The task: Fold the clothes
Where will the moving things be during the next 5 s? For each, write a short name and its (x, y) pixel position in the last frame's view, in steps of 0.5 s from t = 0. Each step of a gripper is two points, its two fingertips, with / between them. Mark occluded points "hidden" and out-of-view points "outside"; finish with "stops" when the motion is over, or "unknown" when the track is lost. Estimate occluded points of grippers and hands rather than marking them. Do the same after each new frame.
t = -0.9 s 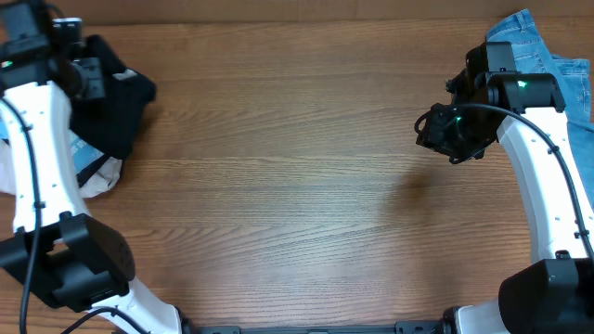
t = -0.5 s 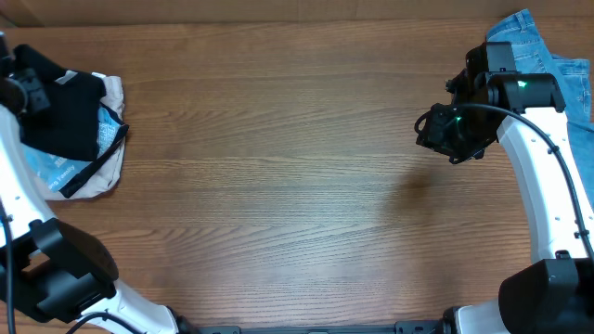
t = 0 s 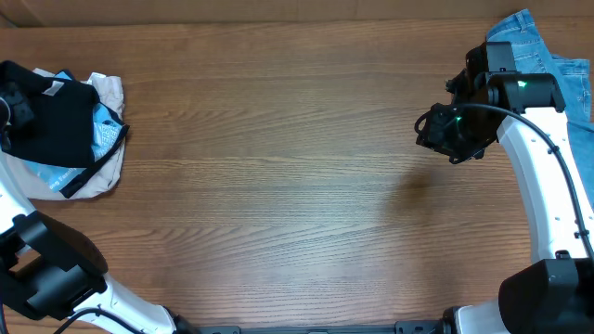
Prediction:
folded black garment: (47, 119) (34, 137) stops
robot's left gripper: (10, 116)/(20, 112) outside/(17, 121) (23, 94)/(72, 74) (132, 70)/(182, 68) (131, 118)/(180, 112) (112, 169)/(173, 166) (119, 232)/(178, 225) (121, 238)/(180, 231) stops
robot's right gripper: (418, 143)/(435, 148) (418, 142)/(434, 148) (415, 114)/(435, 120) (406, 81)/(450, 87) (429, 115)/(479, 123) (441, 161)/(493, 167) (435, 177)/(485, 185) (432, 176)/(482, 184) (438, 182)/(489, 184) (427, 185)/(476, 181) (423, 189)/(469, 185)

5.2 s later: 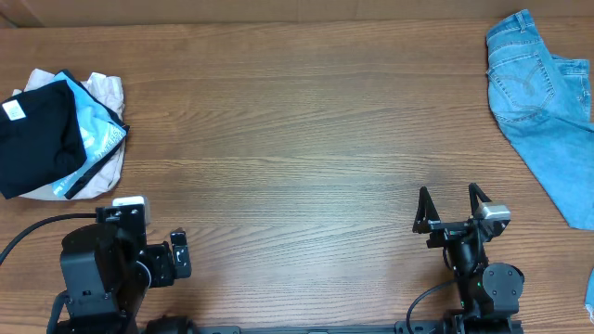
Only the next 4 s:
robot's left gripper: (122, 239)/(180, 232) (122, 239)/(180, 232) (120, 236)/(179, 229) (141, 201)/(195, 199) (148, 192)/(200, 191) (152, 197)/(203, 196) stops

